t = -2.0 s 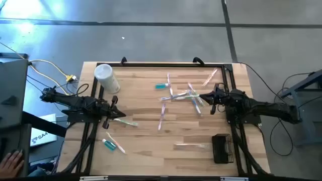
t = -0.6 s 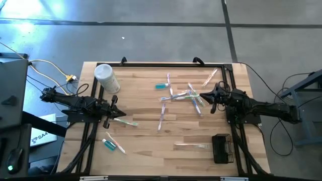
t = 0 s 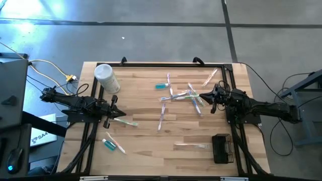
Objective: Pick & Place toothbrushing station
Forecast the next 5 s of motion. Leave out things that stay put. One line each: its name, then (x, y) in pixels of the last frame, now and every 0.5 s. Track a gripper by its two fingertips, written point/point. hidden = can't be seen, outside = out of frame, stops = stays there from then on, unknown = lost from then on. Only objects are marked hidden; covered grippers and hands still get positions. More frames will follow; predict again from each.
green and white wrapped toothbrush: (125, 122) (125, 122) (125, 122) (125, 122) (125, 122) (125, 122) (125, 122) (126, 122) (139, 123) (158, 122) (170, 114)
robot's left gripper: (126, 115)/(126, 116) (126, 115)/(126, 116) (126, 115)/(126, 115) (131, 114)/(130, 119) (130, 117)/(129, 122) (126, 119)/(126, 125) (124, 120)/(123, 125) (124, 122)/(124, 123) (137, 118)/(137, 118) (162, 125)/(162, 125) (174, 117)/(174, 117)
robot's right gripper: (199, 95)/(199, 95) (200, 94)/(200, 94) (196, 94)/(196, 94) (194, 92)/(194, 92) (194, 98)/(194, 98) (194, 103)/(194, 103) (194, 108)/(194, 107) (195, 109)/(195, 108) (192, 110)/(192, 110) (193, 115)/(191, 106) (187, 117)/(187, 107)

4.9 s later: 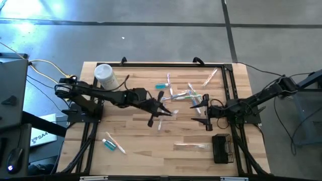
green and white wrapped toothbrush: (170, 114) (171, 115) (173, 116) (175, 116) (178, 117) (184, 120) (198, 129) (212, 139) (218, 149) (218, 148) (218, 145)
robot's left gripper: (172, 116)/(172, 116) (176, 118)/(175, 118) (176, 118)/(175, 118) (176, 117)/(175, 118) (176, 117)/(176, 117) (176, 114)/(174, 121) (173, 115)/(170, 124) stops
robot's right gripper: (190, 119)/(189, 109) (178, 119)/(179, 109) (174, 119)/(175, 109) (173, 118)/(173, 110) (173, 115)/(173, 115) (183, 119)/(183, 119) (204, 133)/(204, 133) (206, 138)/(207, 137) (212, 143)/(212, 143) (210, 140)/(210, 139) (212, 137)/(212, 137)

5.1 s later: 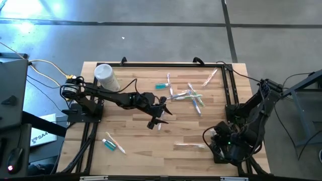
green and white wrapped toothbrush: (218, 145) (217, 148) (216, 146) (216, 144) (216, 144) (216, 140) (216, 137) stops
robot's right gripper: (212, 137)/(212, 137) (210, 141)/(210, 140) (209, 138)/(209, 138) (210, 134)/(210, 134) (210, 135)/(210, 135) (205, 129)/(205, 129) (209, 125)/(209, 124) (213, 118)/(213, 118) (211, 124)/(211, 123) (211, 127)/(211, 127) (211, 126)/(211, 126)

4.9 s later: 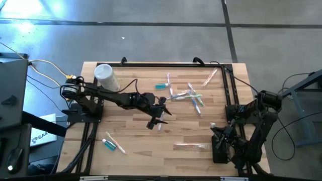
green and white wrapped toothbrush: (218, 138) (217, 137) (218, 137) (218, 137) (218, 137) (218, 137) (219, 134) (219, 133) (218, 133) stops
black wire toothbrush holder: (221, 149) (216, 150) (218, 149) (219, 147) (219, 145) (221, 143) (223, 141) (223, 140) (223, 138) (223, 138) (221, 140)
robot's right gripper: (211, 127)/(211, 127) (211, 125)/(211, 125) (213, 126)/(213, 126) (213, 125)/(213, 125) (211, 126)/(211, 125) (211, 123)/(211, 123) (211, 123)/(211, 122) (209, 123)/(209, 122) (207, 123)/(207, 122) (207, 123)/(207, 123) (206, 119)/(206, 119)

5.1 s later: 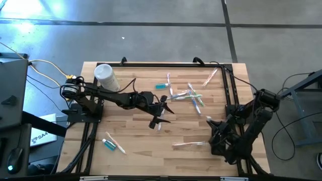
green and white wrapped toothbrush: (217, 130) (219, 136) (218, 137) (218, 137) (218, 137) (218, 137) stops
robot's right gripper: (207, 120)/(207, 120) (212, 126)/(212, 126) (212, 127)/(212, 127) (210, 126)/(210, 126) (210, 126)/(210, 126) (210, 127)/(211, 125) (211, 127)/(213, 123) (212, 127)/(214, 124) (212, 125)/(214, 122) (212, 132)/(213, 128) (213, 134)/(214, 130)

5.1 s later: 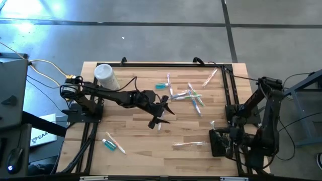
green and white wrapped toothbrush: (219, 135) (219, 135) (219, 135) (219, 135) (219, 135) hidden hidden hidden (212, 123) (211, 119) (211, 119)
black wire toothbrush holder: (220, 142) (220, 142) (220, 142) (220, 142) (220, 142) (220, 142) (220, 142) (218, 139) (215, 132) (213, 128) (213, 128)
robot's right gripper: (213, 134)/(214, 130) (224, 126)/(226, 123) (223, 125)/(225, 121) (225, 127)/(226, 122) (224, 128)/(225, 123) (223, 130)/(223, 125) (222, 127)/(223, 127) (219, 121)/(219, 121) (218, 115)/(218, 115) (218, 111)/(218, 111) (217, 112)/(218, 111)

